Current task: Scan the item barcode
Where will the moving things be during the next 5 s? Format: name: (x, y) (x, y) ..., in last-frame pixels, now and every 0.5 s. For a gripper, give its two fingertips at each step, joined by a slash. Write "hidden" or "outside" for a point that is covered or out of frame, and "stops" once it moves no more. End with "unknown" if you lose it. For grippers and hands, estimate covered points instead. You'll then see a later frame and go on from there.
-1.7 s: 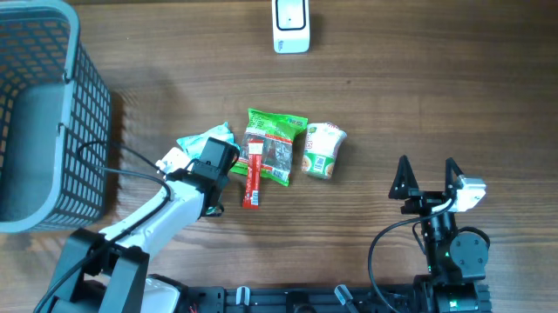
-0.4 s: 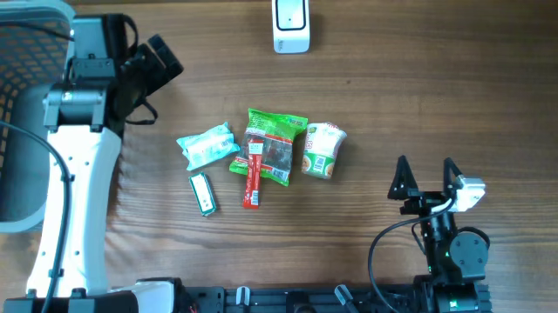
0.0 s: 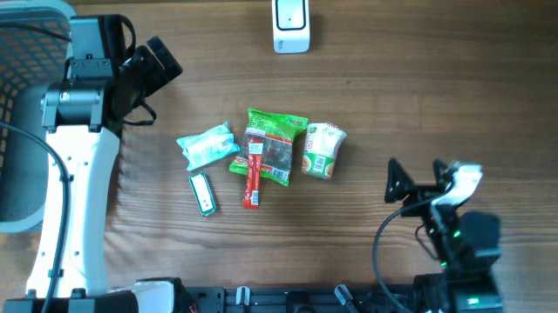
robot's right gripper: (392, 160)/(434, 160) (382, 108)/(426, 117) (330, 127)/(368, 138) (313, 132)/(350, 142) (314, 134)/(351, 144) (310, 137)/(345, 147) (305, 137)/(340, 146) (306, 143)/(340, 153) (303, 134)/(337, 143) (322, 129)/(354, 143) (317, 135)/(344, 146)

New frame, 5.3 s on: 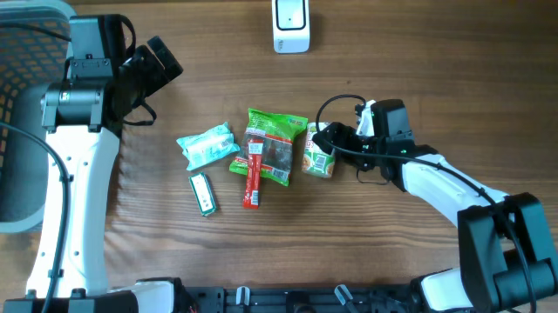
green and white noodle cup: (321, 150) (313, 149) (308, 146) (310, 144) (310, 140) (307, 136) (310, 132) (319, 116) (314, 23) hidden hidden
robot's right gripper: (315, 138)/(339, 149) (309, 139)/(336, 151) (308, 139)/(335, 152) (301, 138)/(321, 147) (300, 136)/(317, 144) (299, 127)/(314, 132) (304, 130)/(311, 134) (310, 110)/(329, 116) (295, 19)/(328, 12) (252, 3)/outside outside

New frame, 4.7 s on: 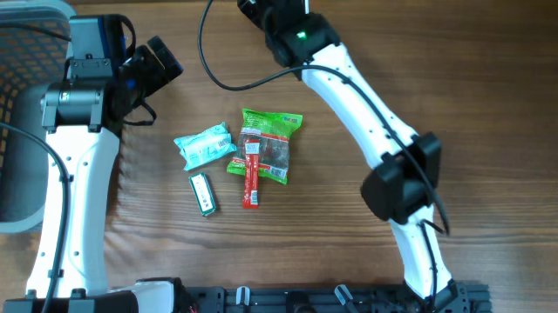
green and white noodle cup: hidden hidden hidden hidden hidden (334, 70) (352, 77) (357, 80) (363, 83) (382, 90) (421, 103)
robot's right gripper: outside (260, 4)/outside (272, 3)/outside outside outside (379, 35)/(424, 28) (343, 63)/(380, 58) (313, 47)/(350, 34) (331, 70)/(363, 50) (363, 96)/(394, 78) (419, 116)/(460, 106)

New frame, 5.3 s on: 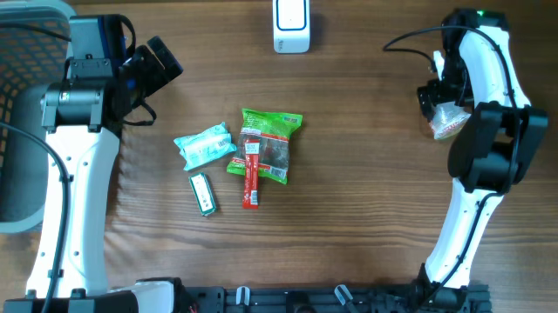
red stick sachet: (251, 174) (251, 174) (251, 174) (251, 174) (251, 174) (254, 174) (262, 173) (306, 138) (307, 124) (310, 123) (315, 154)
robot's right gripper: (431, 119)/(474, 110) (382, 43)/(425, 33) (297, 88)/(308, 87) (247, 146)/(272, 142) (245, 151)/(262, 149) (246, 151)/(261, 149) (261, 149)/(262, 149) (325, 112)/(325, 113) (335, 109)/(335, 110) (333, 118)/(333, 119) (323, 114)/(334, 151)

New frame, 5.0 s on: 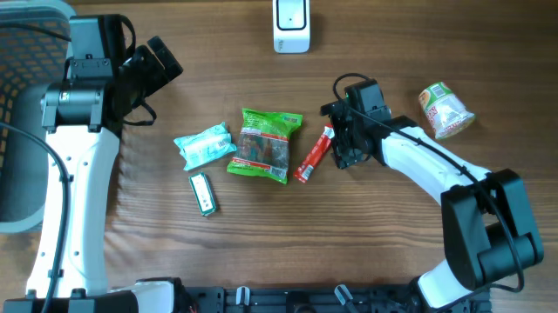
red stick sachet: (315, 154) (315, 154) (319, 154) (335, 158) (341, 160) (341, 160) (337, 154) (330, 143) (331, 145) (336, 160) (336, 167)
robot's right gripper: (323, 114)/(334, 151) (345, 112)/(349, 116) (324, 122)/(338, 131) (354, 147)/(355, 148) (345, 132)/(354, 135) (330, 175)/(333, 174) (319, 169)/(321, 168) (314, 148)/(315, 148) (341, 115)/(341, 115) (361, 156)/(361, 156) (351, 157)/(363, 152)

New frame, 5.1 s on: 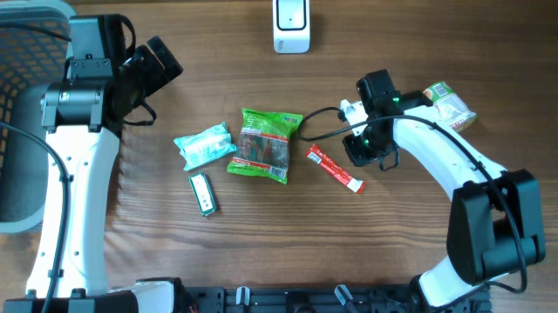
red stick sachet: (336, 169) (335, 169) (336, 171) (336, 172) (335, 172) (334, 172) (334, 170) (335, 153) (336, 135) (334, 71) hidden
robot's right gripper: (353, 157)/(360, 154) (352, 176)/(363, 171) (353, 181)/(361, 177) (348, 186)/(361, 180) (347, 184)/(356, 181) (345, 188)/(353, 185) (344, 190)/(352, 186) (347, 187)/(348, 187) (346, 155)/(346, 155) (345, 105)/(346, 105) (345, 21)/(345, 21)

